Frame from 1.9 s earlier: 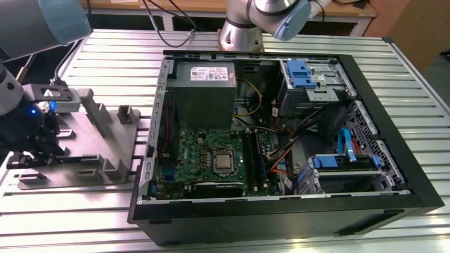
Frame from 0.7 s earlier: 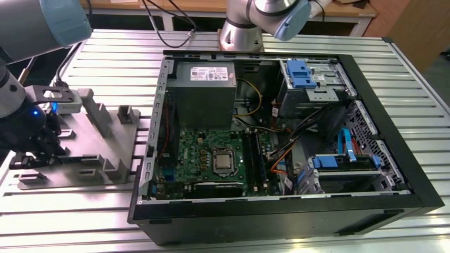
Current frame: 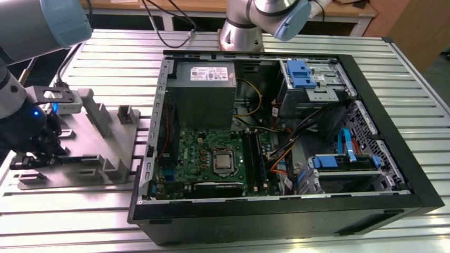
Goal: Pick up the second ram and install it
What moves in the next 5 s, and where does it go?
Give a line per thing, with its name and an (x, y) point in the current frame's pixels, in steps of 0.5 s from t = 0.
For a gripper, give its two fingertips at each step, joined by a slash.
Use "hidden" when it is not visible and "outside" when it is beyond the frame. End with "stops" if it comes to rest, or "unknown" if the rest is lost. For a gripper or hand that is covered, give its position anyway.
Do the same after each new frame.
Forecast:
gripper: (64, 163)/(61, 171) (64, 163)/(61, 172) (63, 165)/(61, 170) (63, 164)/(61, 169) (63, 164)/(61, 169) (62, 166)/(62, 167) (62, 166)/(61, 167) (62, 167)/(61, 167) (62, 167)/(61, 167) (61, 166)/(60, 166) (57, 162)/(56, 163)

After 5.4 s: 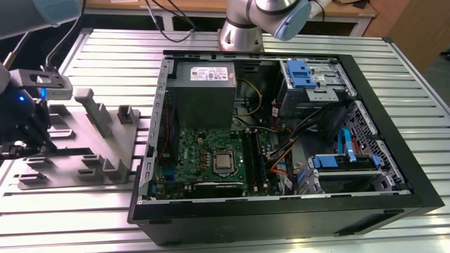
RAM stick: (55, 153) (50, 147) (43, 140) (36, 132) (28, 123) (20, 115) (13, 107) (8, 102) (8, 101) (9, 101) (13, 101)
gripper: (53, 159)/(53, 160) (48, 154)/(48, 155) (41, 148)/(41, 149) (32, 140)/(32, 141) (22, 131)/(22, 131) (13, 122)/(13, 123) (4, 115)/(4, 115) (0, 111)/outside outside (2, 111)/(1, 111) (5, 110)/(5, 111)

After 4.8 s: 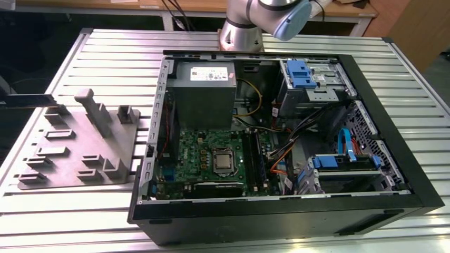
RAM stick: (11, 101) (17, 101) (24, 101) (31, 101) (40, 101) (50, 101) (58, 101) (68, 101) (78, 101) (91, 101) (103, 101)
gripper: (3, 110)/(3, 111) (8, 110)/(8, 111) (16, 110)/(16, 111) (25, 110)/(25, 111) (34, 110)/(34, 110) (43, 109)/(43, 110) (53, 109)/(53, 110) (62, 109)/(62, 110) (73, 109)/(73, 109) (86, 108)/(86, 109) (100, 108)/(99, 109)

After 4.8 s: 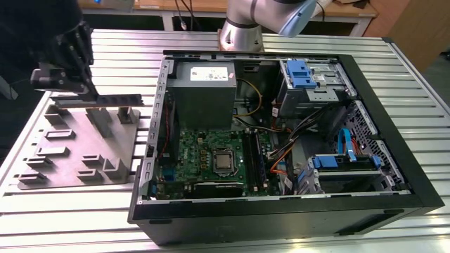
RAM stick: (98, 101) (111, 101) (125, 101) (139, 101) (153, 100) (167, 100) (181, 100) (195, 100) (207, 100) (218, 100) (227, 100)
gripper: (94, 108)/(94, 109) (108, 108)/(108, 109) (122, 107)/(122, 108) (137, 107)/(137, 108) (151, 107)/(151, 107) (165, 106)/(165, 107) (179, 106)/(179, 107) (192, 106)/(192, 106) (205, 105)/(205, 106) (216, 105)/(216, 106) (225, 105)/(225, 106)

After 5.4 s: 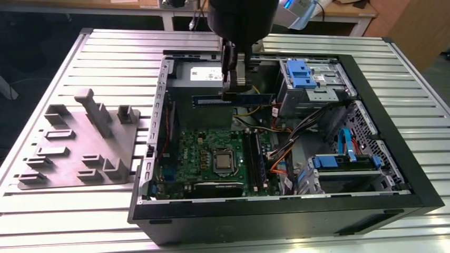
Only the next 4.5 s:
RAM stick: (233, 100) (233, 101) (233, 103) (233, 106) (233, 109) (233, 112) (233, 114) stops
gripper: (228, 105)/(228, 105) (228, 105)/(229, 106) (228, 108)/(229, 108) (229, 110)/(229, 111) (229, 114)/(229, 114) (229, 116)/(229, 117) (230, 118)/(230, 119) stops

